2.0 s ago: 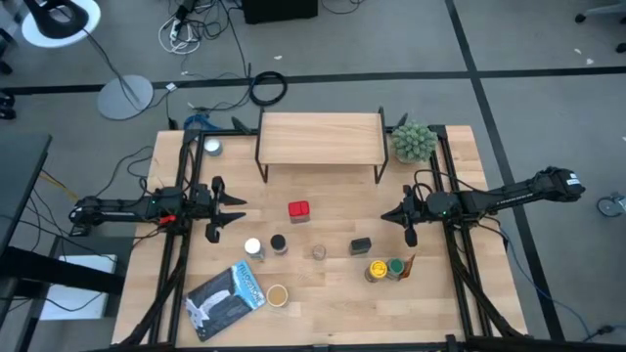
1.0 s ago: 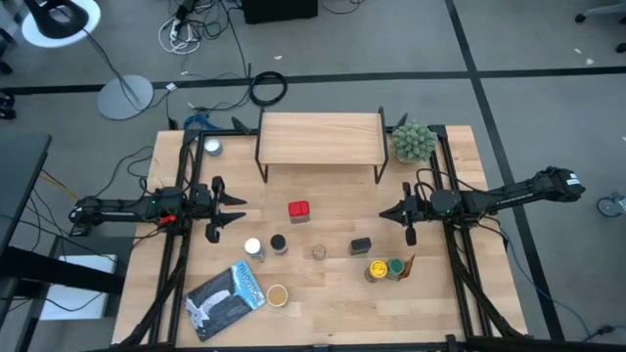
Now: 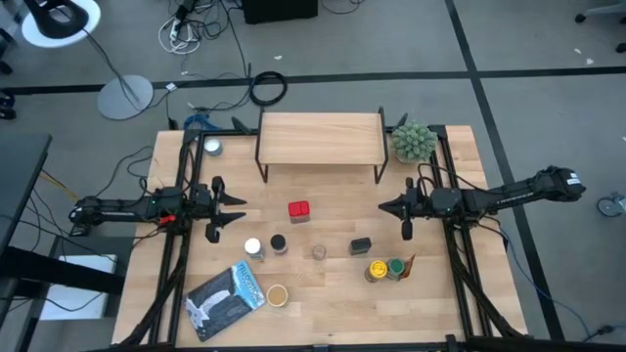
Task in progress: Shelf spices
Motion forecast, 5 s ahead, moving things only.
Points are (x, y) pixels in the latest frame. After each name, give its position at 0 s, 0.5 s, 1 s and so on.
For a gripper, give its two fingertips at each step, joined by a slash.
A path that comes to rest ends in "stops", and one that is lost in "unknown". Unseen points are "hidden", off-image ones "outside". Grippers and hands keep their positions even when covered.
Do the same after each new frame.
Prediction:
robot's right gripper: (378, 206)/(378, 206) (378, 204)/(378, 204) (370, 206)/(370, 206) (339, 200)/(340, 198) (312, 211)/(311, 195) (294, 222)/(291, 201) (294, 217)/(293, 198) (290, 212)/(289, 193) (290, 211)/(289, 192) (290, 210)/(289, 191) (295, 209)/(294, 190)

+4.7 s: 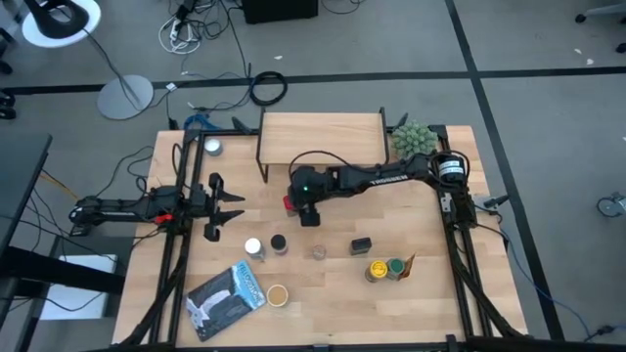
red-lidded spice jar: (293, 205) (294, 203) (292, 206) (289, 206) (285, 192) (290, 157) (303, 131) (323, 129) (343, 125) (356, 120) (370, 114)
robot's right gripper: (294, 210)/(293, 192) (297, 209)/(297, 191) (296, 210)/(295, 197) (294, 210)/(293, 197) (289, 200)/(289, 186) (289, 149)/(291, 135) (309, 132)/(313, 121) (326, 135)/(328, 124) (352, 132)/(356, 121) (367, 122)/(370, 110) (373, 119)/(376, 108)

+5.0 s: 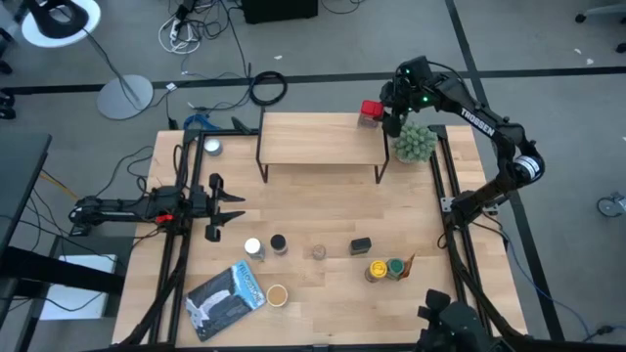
robot's right gripper: (373, 119)/(376, 108) (370, 124)/(373, 112) (373, 121)/(376, 107) (377, 117)/(382, 100) (393, 125)/(399, 115) (374, 131)/(374, 131) (373, 127)/(373, 127) (375, 126)/(375, 126) (384, 141)/(384, 141) (375, 184)/(375, 183) (360, 199)/(360, 198)

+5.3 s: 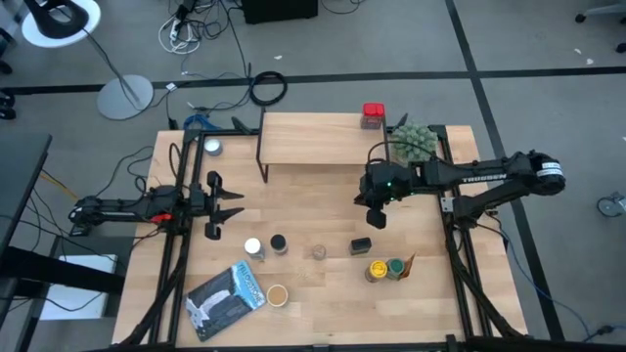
black spice tin: (360, 246) (360, 246) (360, 246) (360, 246) (359, 246) (359, 245) (364, 198) (368, 165) (370, 152) (372, 139) (373, 134)
robot's right gripper: (354, 204)/(354, 201) (352, 228)/(349, 212) (354, 239)/(351, 221) (360, 251)/(359, 233) (362, 251)/(361, 234) (363, 245)/(362, 237) (366, 209)/(365, 200) (376, 154)/(376, 145) (379, 136)/(379, 128) stops

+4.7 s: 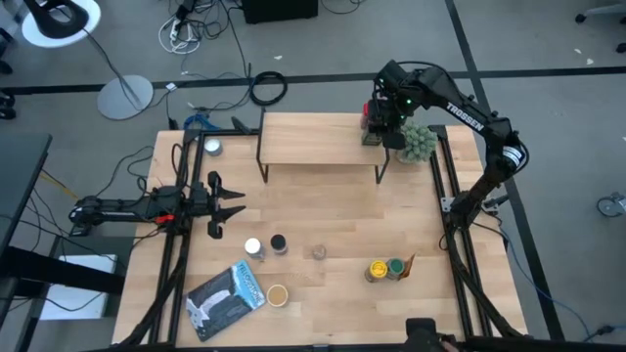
robot's right gripper: (376, 136)/(376, 127) (376, 136)/(375, 126) (384, 132)/(385, 123) (385, 154)/(386, 154) (373, 152)/(374, 152) (377, 145)/(377, 145) (371, 141)/(371, 141) (371, 141)/(371, 141) (370, 142)/(370, 142) (385, 140)/(385, 140) (384, 136)/(384, 136)

